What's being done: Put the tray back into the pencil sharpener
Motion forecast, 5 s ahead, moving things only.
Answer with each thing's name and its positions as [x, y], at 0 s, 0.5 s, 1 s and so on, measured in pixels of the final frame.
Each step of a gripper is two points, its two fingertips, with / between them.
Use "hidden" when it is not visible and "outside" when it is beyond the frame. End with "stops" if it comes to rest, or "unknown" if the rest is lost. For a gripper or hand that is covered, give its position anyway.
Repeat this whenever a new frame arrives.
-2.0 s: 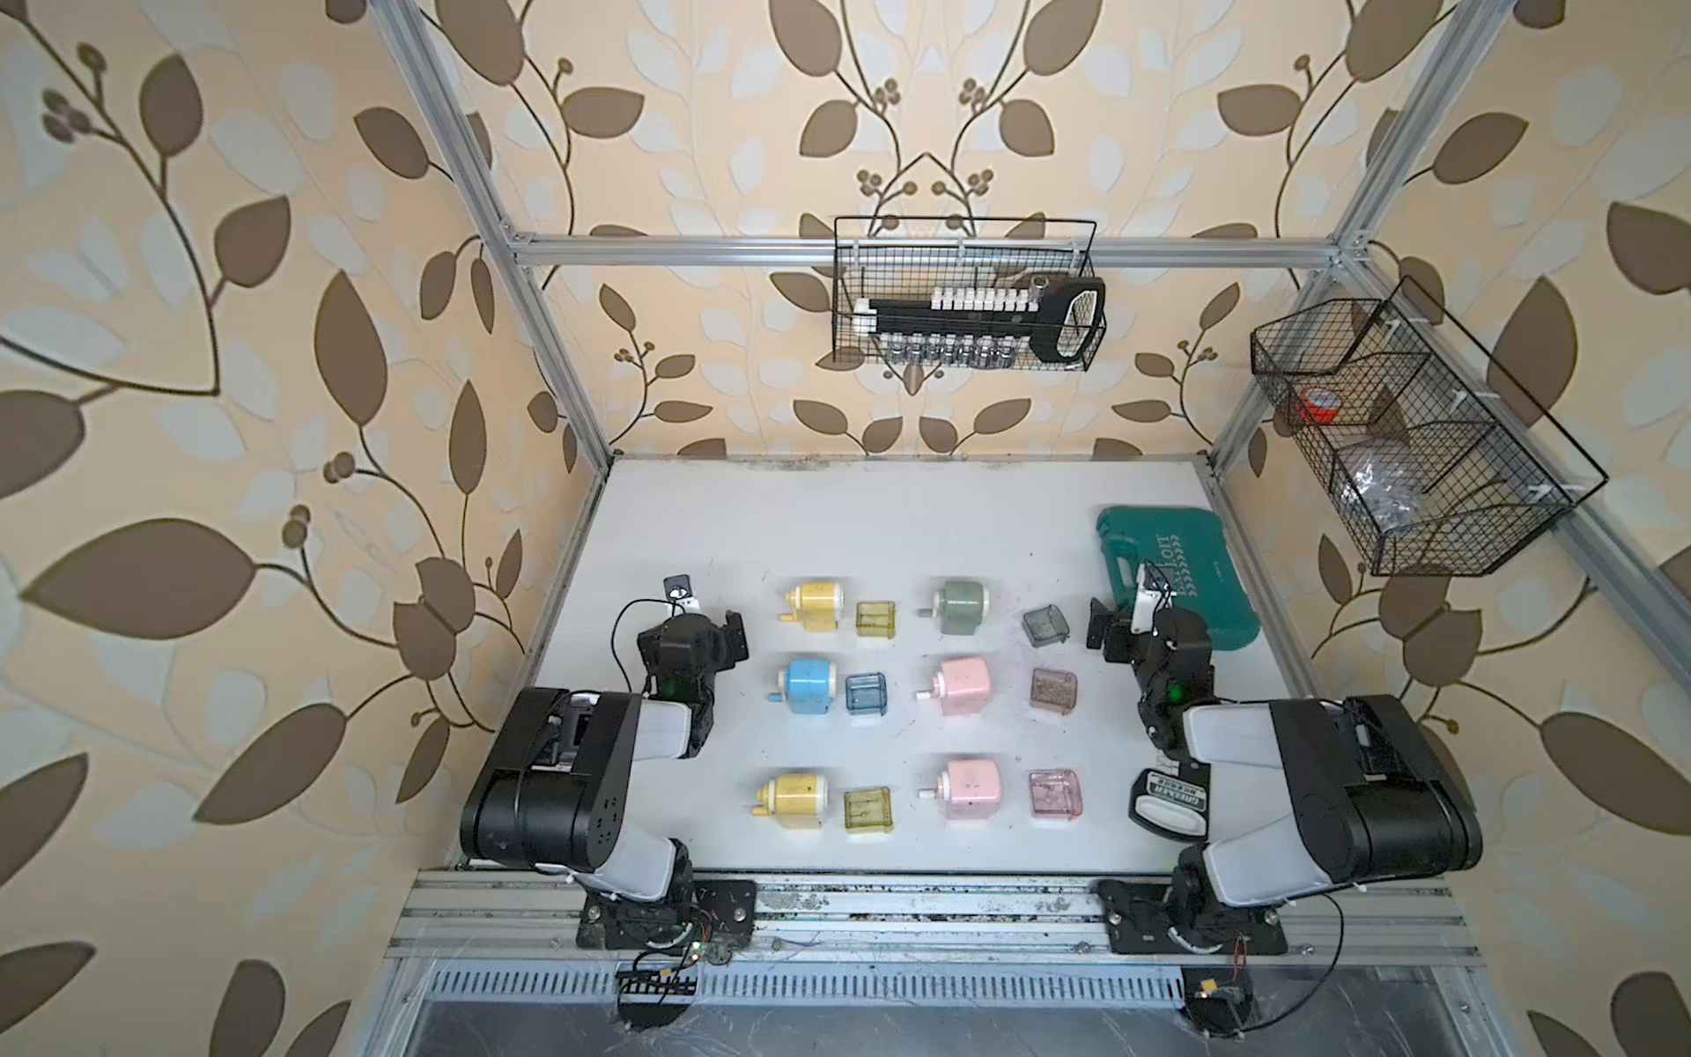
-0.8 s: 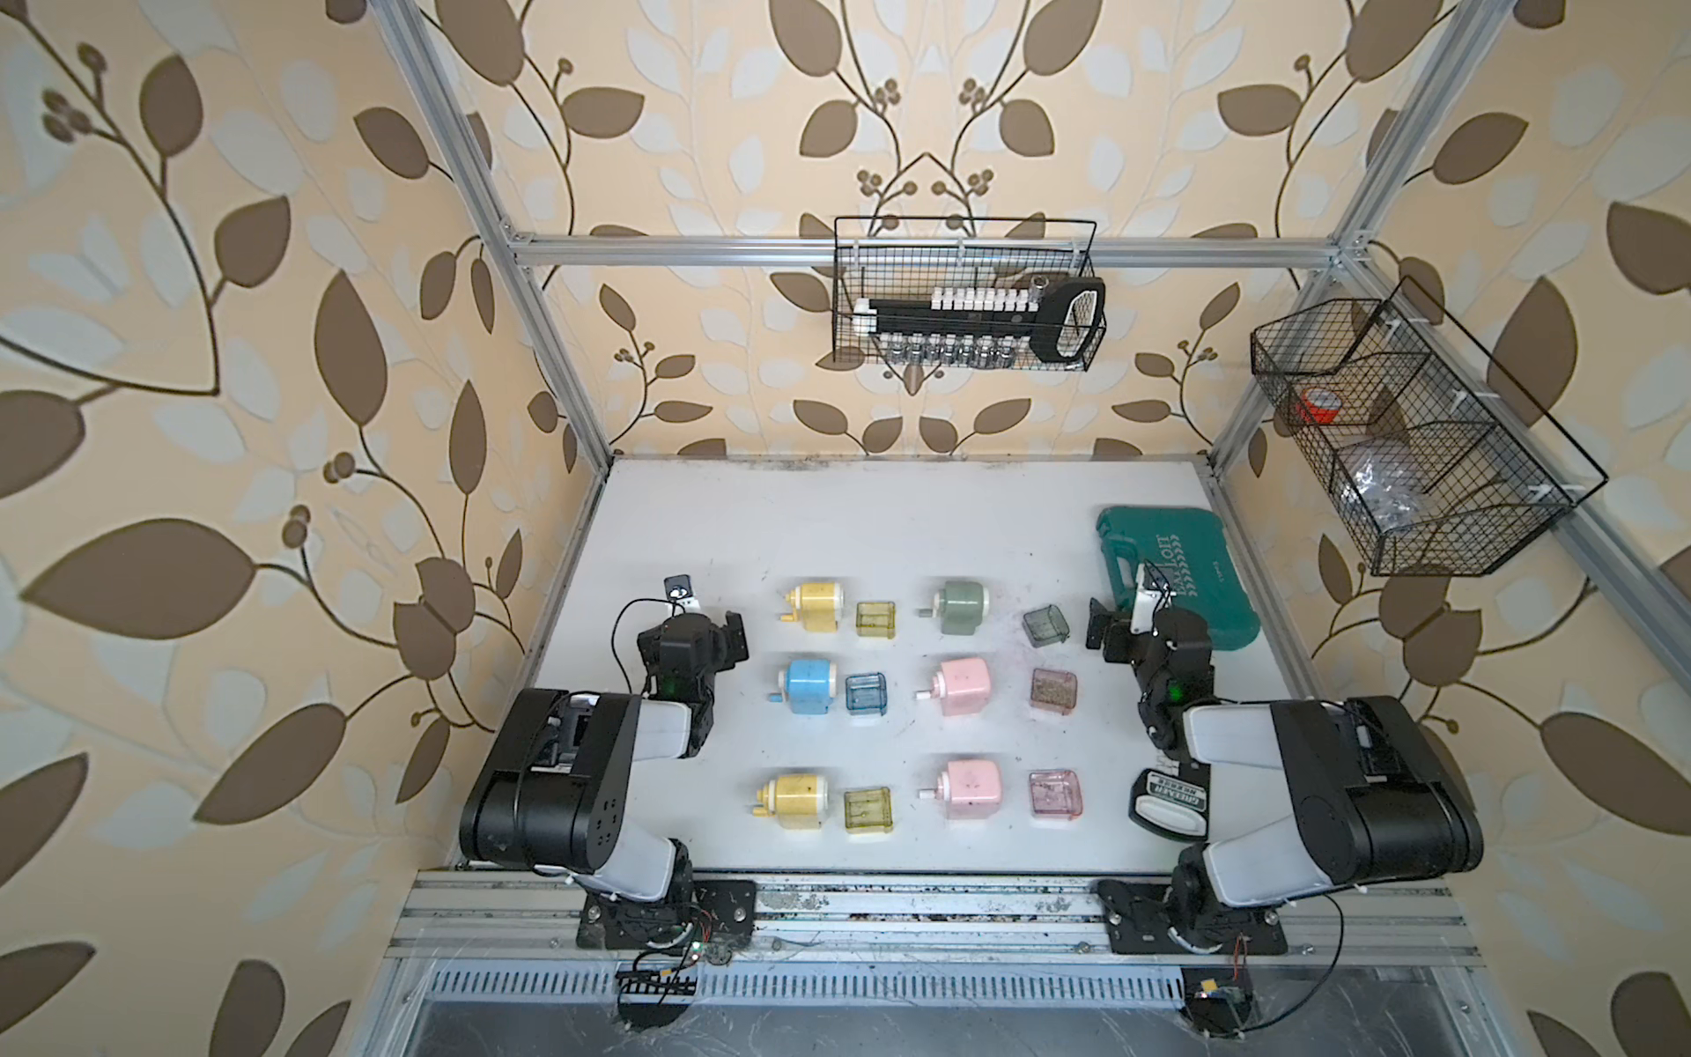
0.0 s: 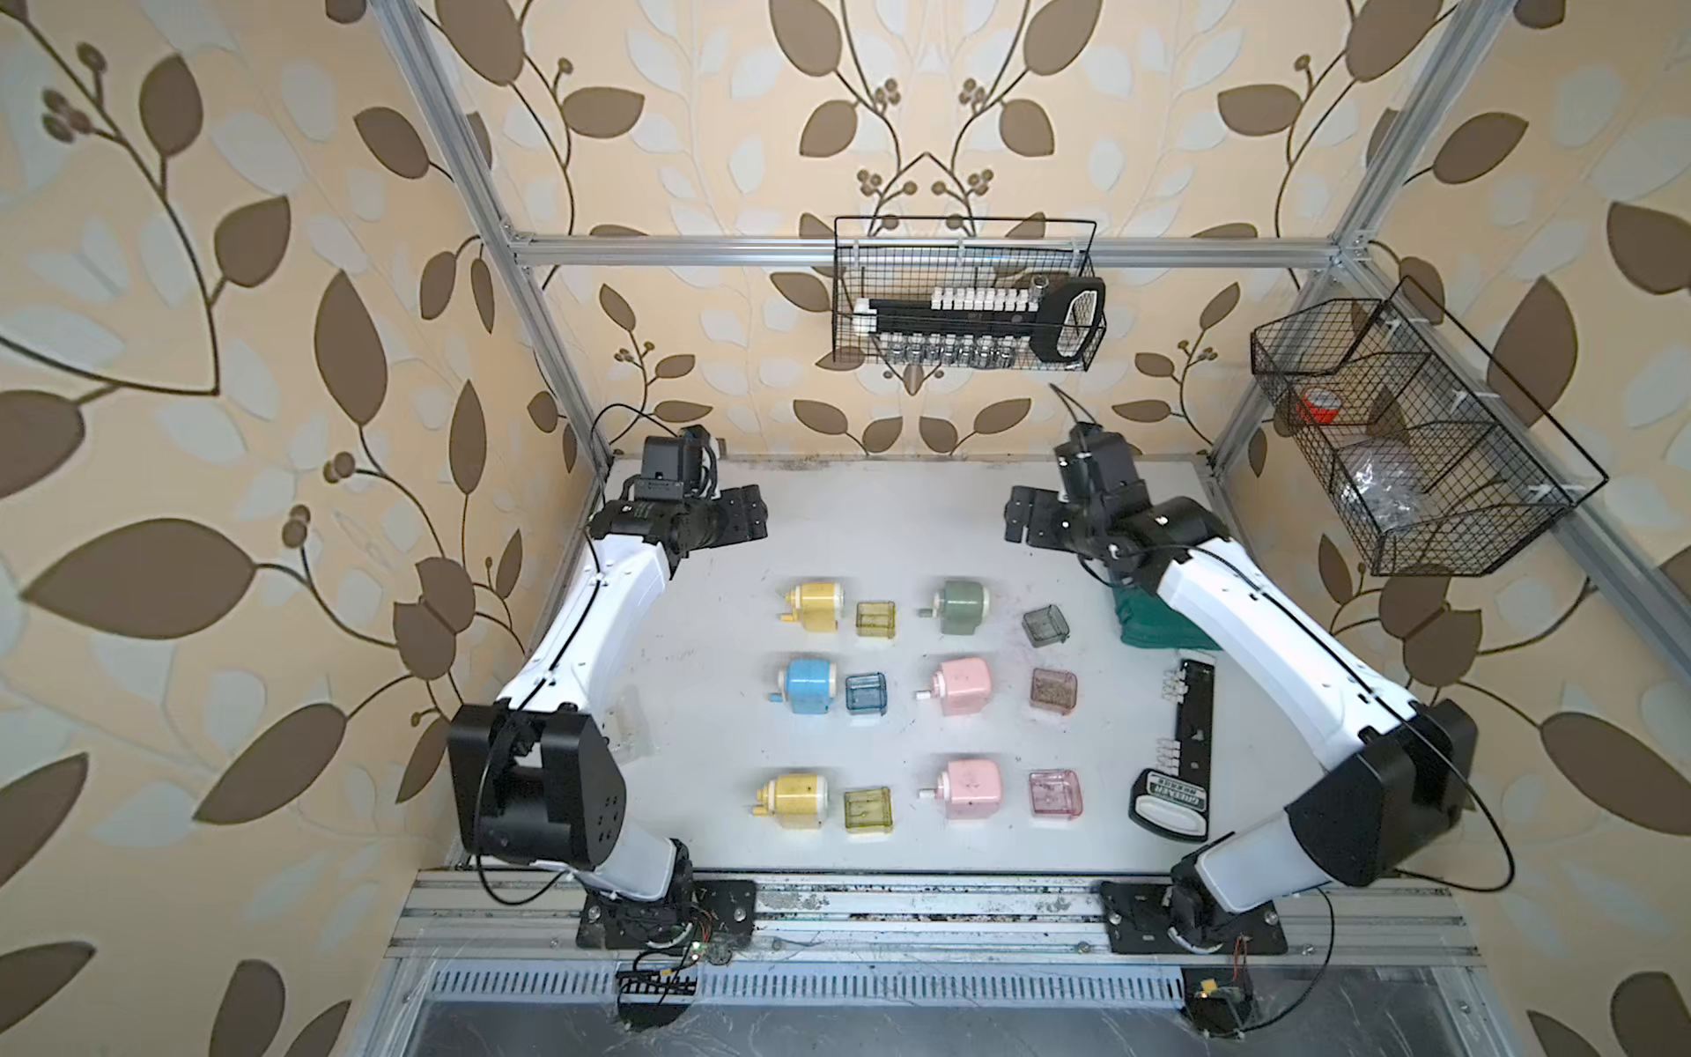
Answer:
robot's left gripper: [711, 522]/[764, 512] [764, 565]/[805, 554] [771, 592]/[806, 582] [777, 599]/[810, 587] [784, 600]/[814, 589] stops
robot's right gripper: [1008, 512]/[1074, 521] [899, 556]/[955, 552] [874, 576]/[920, 578] [866, 586]/[904, 589] [866, 590]/[901, 594] [867, 595]/[900, 599] [869, 598]/[900, 603] [874, 606]/[900, 609] [882, 616]/[897, 618] stops

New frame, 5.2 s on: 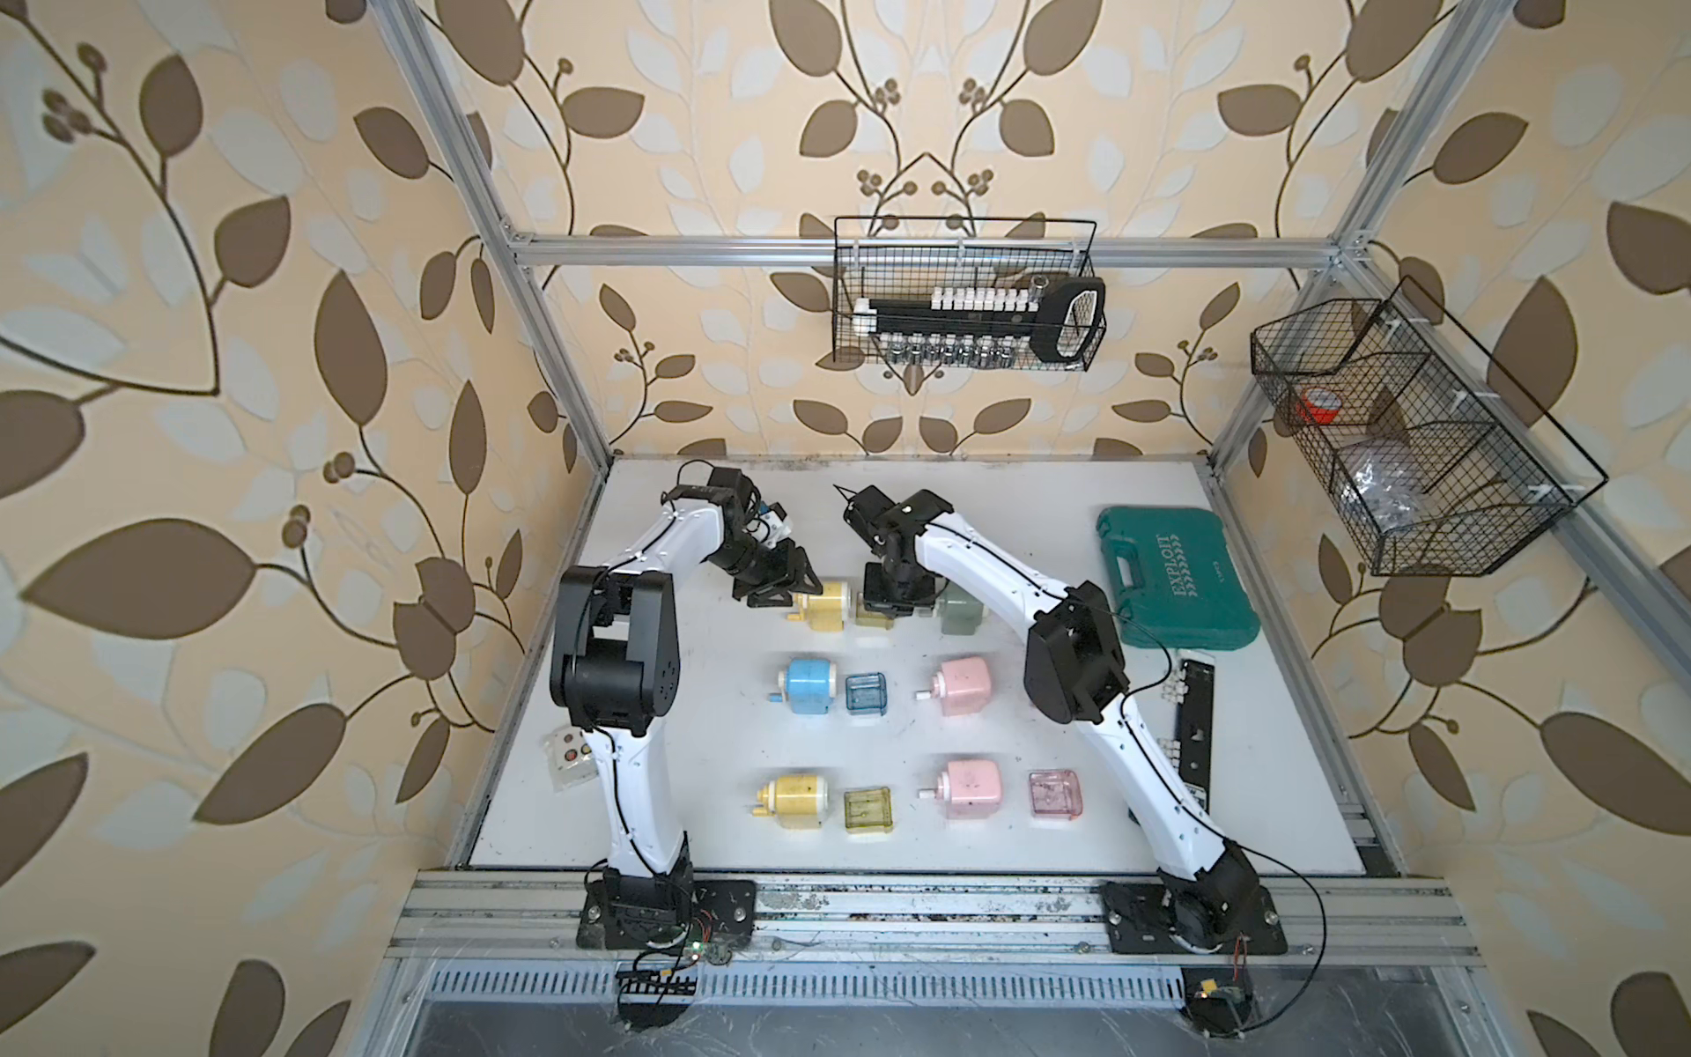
robot's right gripper: [893, 614]/[893, 614] [892, 615]/[892, 615] [891, 618]/[892, 618] [886, 617]/[889, 617] [878, 615]/[880, 615] [874, 613]/[874, 613] [869, 612]/[869, 612] [856, 610]/[860, 610] [857, 604]/[866, 605] [862, 589]/[868, 589] [881, 592]/[881, 592]

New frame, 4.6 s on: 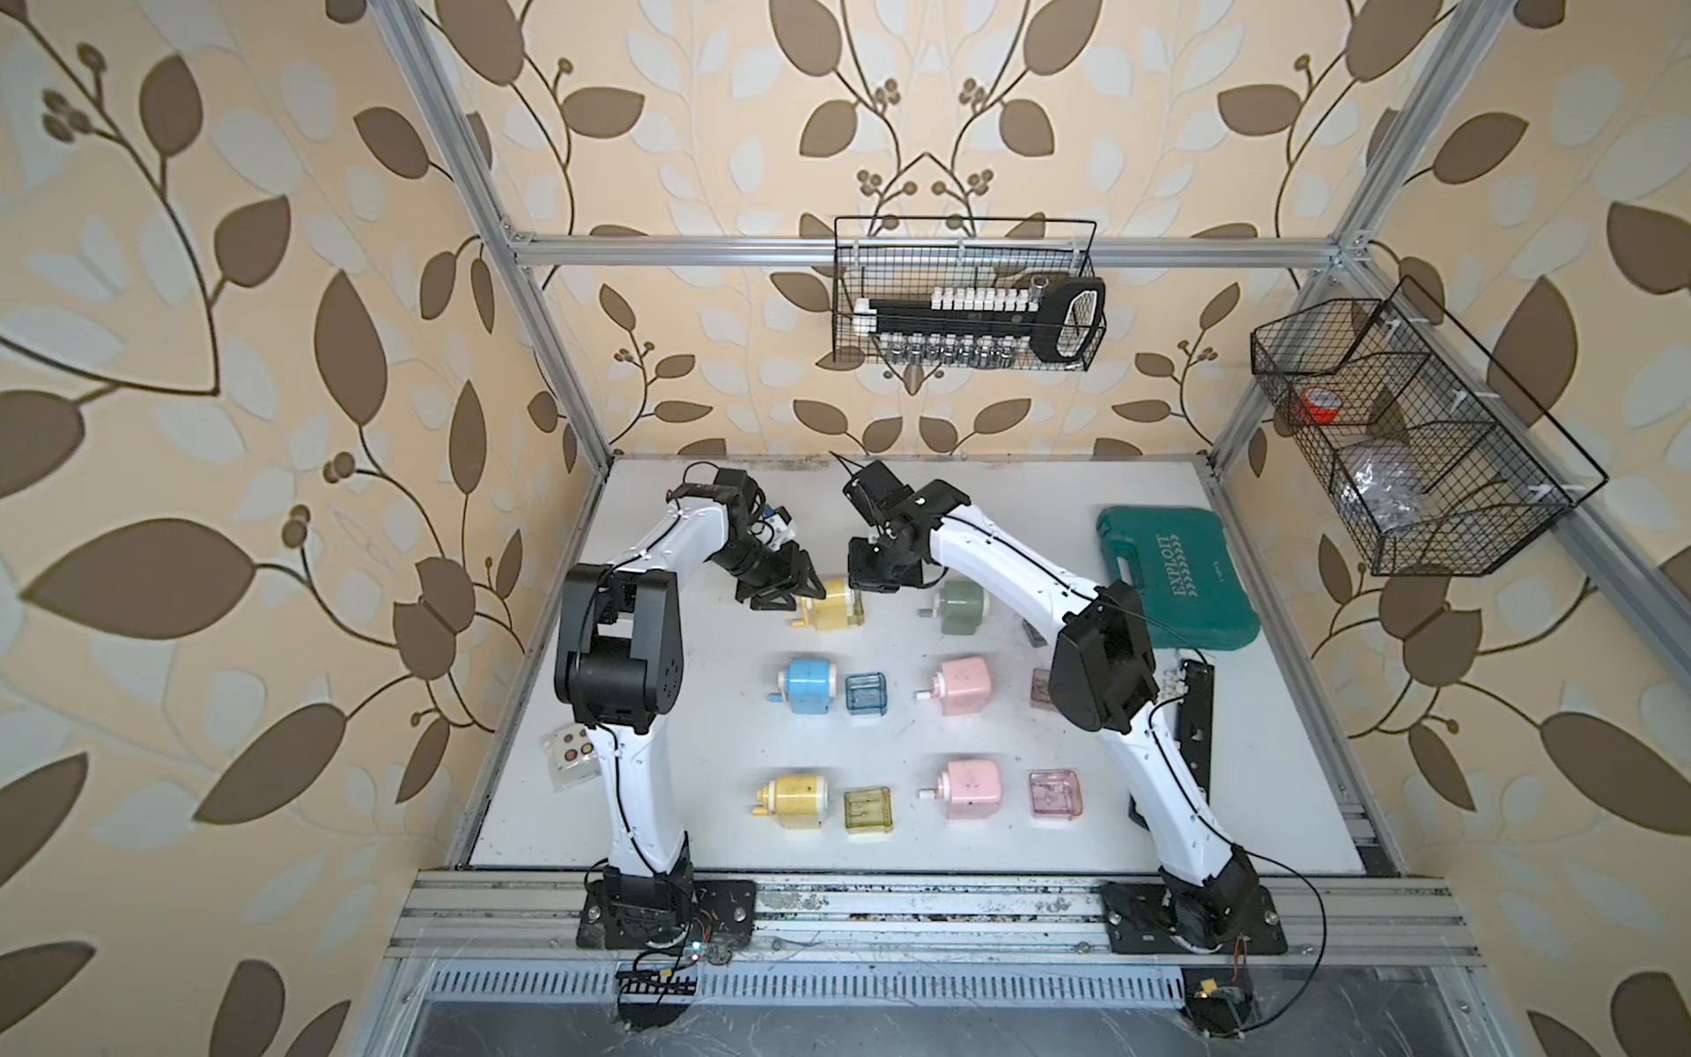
robot's left gripper: [799, 606]/[825, 596] [799, 606]/[825, 596] [799, 606]/[825, 596] [799, 606]/[825, 596] [798, 605]/[824, 595] [801, 612]/[827, 602] [799, 612]/[826, 602] [802, 611]/[831, 600] [802, 608]/[832, 597] [793, 594]/[825, 584] [765, 639]/[801, 627]
robot's right gripper: [867, 584]/[867, 584] [880, 599]/[880, 599] [865, 605]/[865, 605] [863, 611]/[863, 611] [853, 612]/[854, 612] [858, 597]/[858, 597] [869, 594]/[869, 594] [869, 595]/[871, 595] [871, 603]/[877, 604] [876, 602]/[891, 604] [870, 637]/[891, 636]

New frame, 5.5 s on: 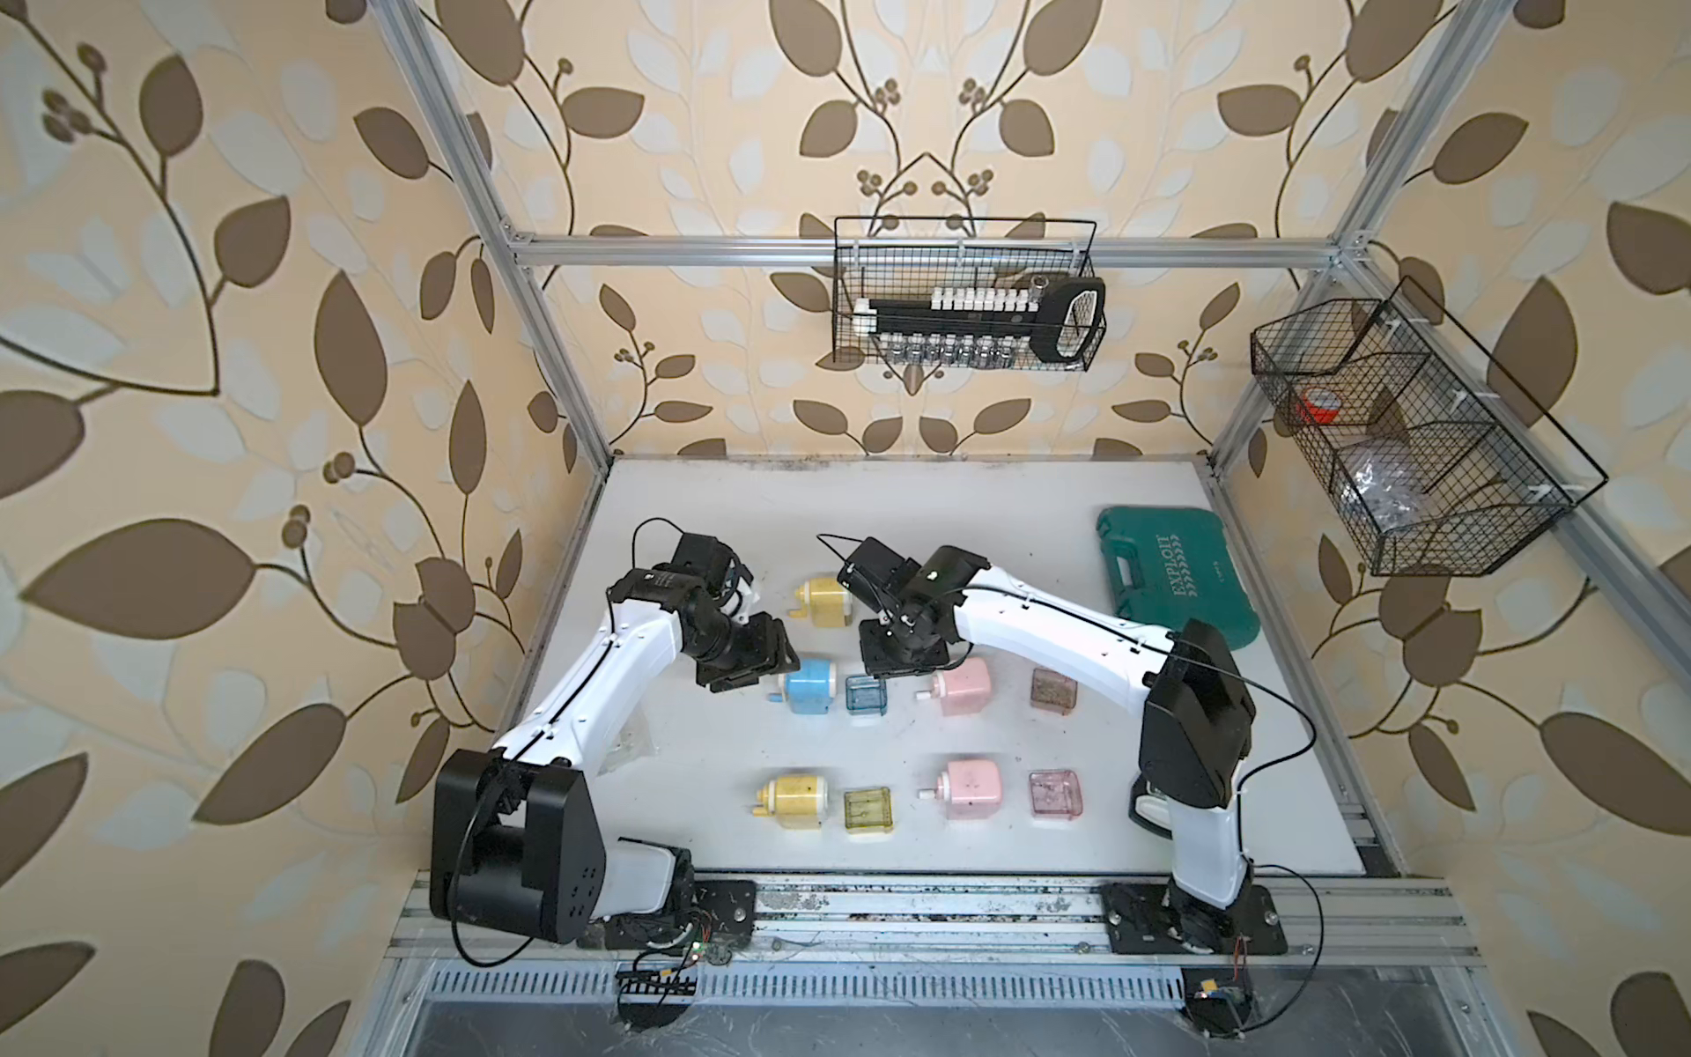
robot's right gripper: [877, 668]/[899, 666] [882, 691]/[900, 689] [878, 694]/[893, 692] [881, 696]/[888, 695] [890, 687]/[891, 687] [900, 679]/[901, 679] [902, 678]/[902, 678] [900, 684]/[900, 684] [895, 694]/[895, 694] [883, 696]/[883, 696] [880, 697]/[880, 697]

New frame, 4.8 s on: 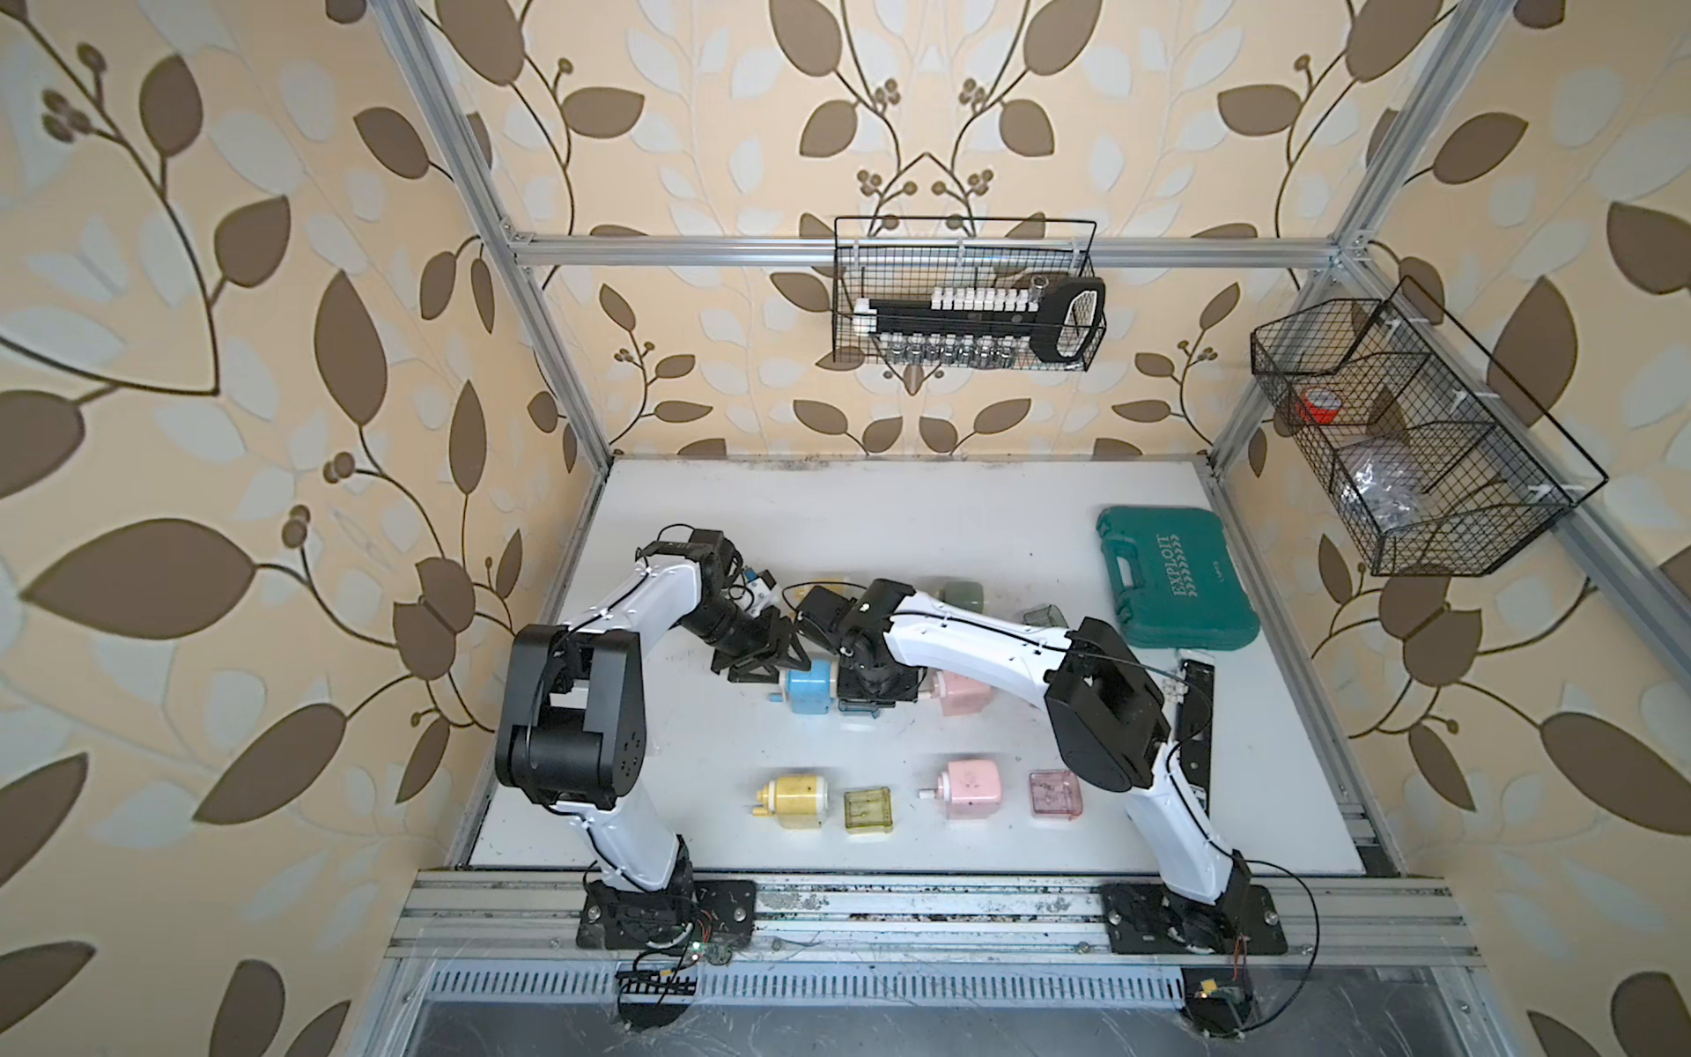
translucent blue tray: [859, 692] [856, 692] [850, 694] [848, 692] [844, 692] [837, 690] stops
robot's right gripper: [881, 698]/[881, 698] [879, 697]/[880, 697] [874, 700]/[874, 700] [869, 697]/[869, 697] [868, 695]/[868, 695] [862, 691]/[863, 691] [847, 691]/[848, 691] [843, 692]/[843, 692] [843, 686]/[844, 686] [851, 679]/[856, 680] [877, 675]/[877, 675]

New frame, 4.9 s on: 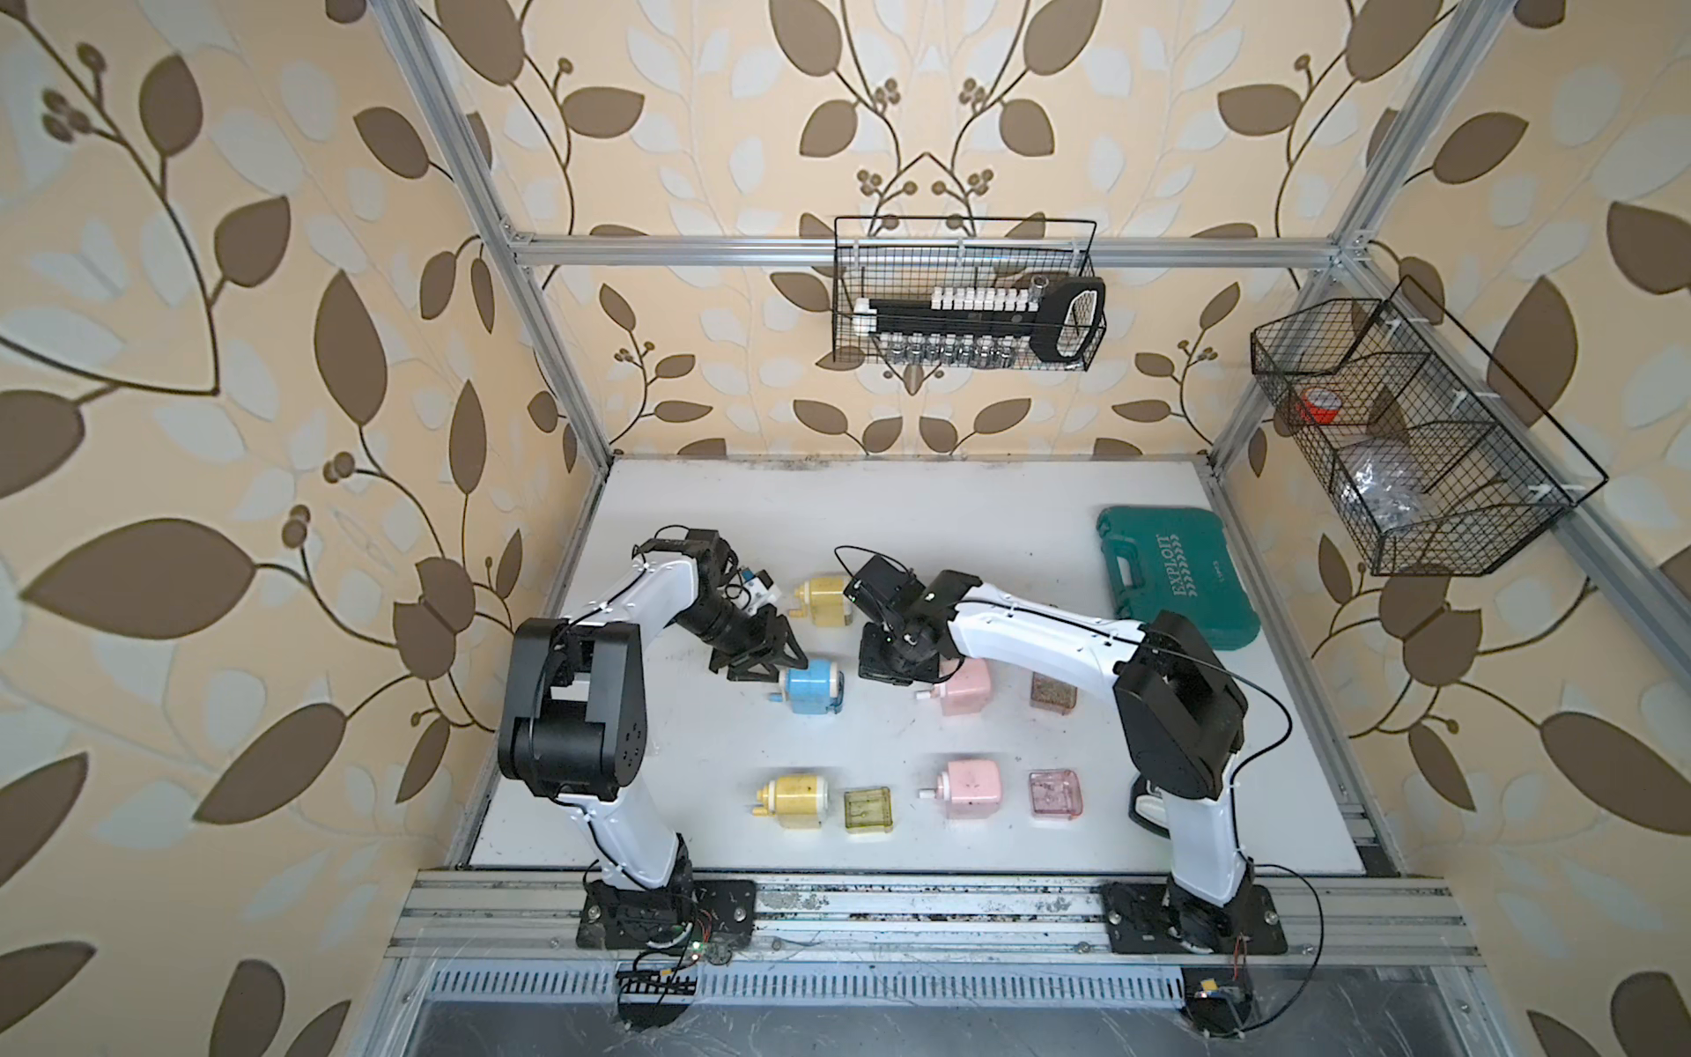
robot's left gripper: [782, 678]/[806, 667] [782, 678]/[806, 667] [782, 677]/[805, 666] [783, 676]/[805, 665] [782, 676]/[806, 664] [783, 674]/[807, 662] [773, 677]/[800, 665] [749, 649]/[779, 639] [767, 722]/[795, 714] [750, 765]/[784, 755] [741, 770]/[777, 758]
robot's right gripper: [881, 674]/[881, 674] [858, 690]/[858, 690] [844, 692]/[844, 692] [839, 697]/[839, 697] [856, 699]/[859, 699] [861, 701]/[867, 702] [860, 692]/[867, 694] [862, 696]/[871, 697] [874, 745]/[885, 743] [891, 786]/[906, 784] [885, 798]/[903, 795]

